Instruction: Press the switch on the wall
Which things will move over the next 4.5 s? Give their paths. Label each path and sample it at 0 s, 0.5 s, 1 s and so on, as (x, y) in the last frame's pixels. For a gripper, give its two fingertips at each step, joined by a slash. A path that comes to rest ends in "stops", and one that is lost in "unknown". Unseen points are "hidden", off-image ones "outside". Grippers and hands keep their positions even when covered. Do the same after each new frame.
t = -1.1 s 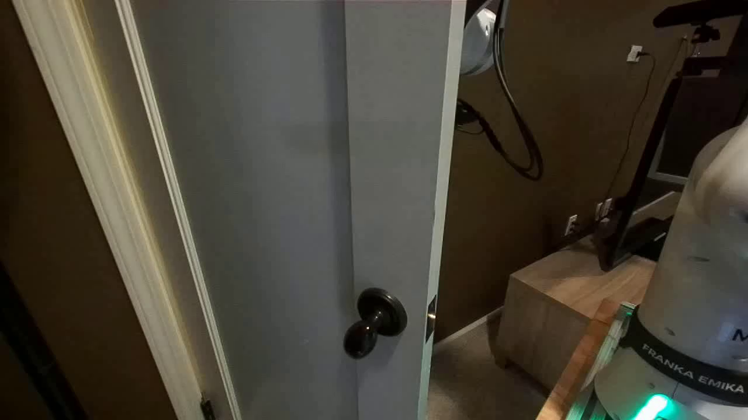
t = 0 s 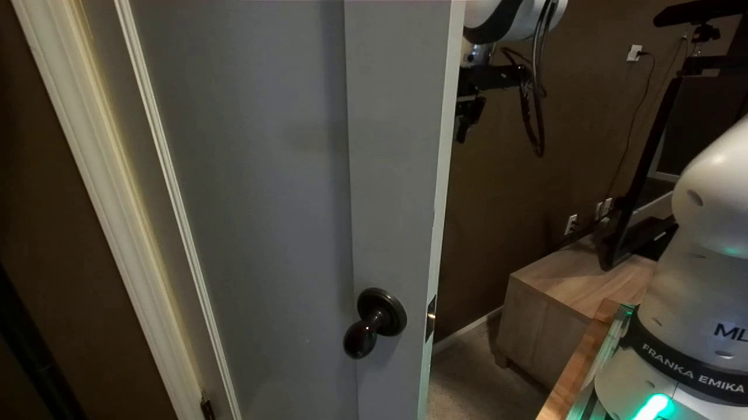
gripper: (459, 141)/(439, 146) (462, 99)/(456, 99) (452, 71)/(452, 71) (445, 76)/(445, 76) (440, 79)/(440, 79) (429, 86)/(429, 86) (426, 87)/(426, 87) (422, 101)/(422, 101) (428, 116)/(418, 118) (479, 104)/(457, 110)

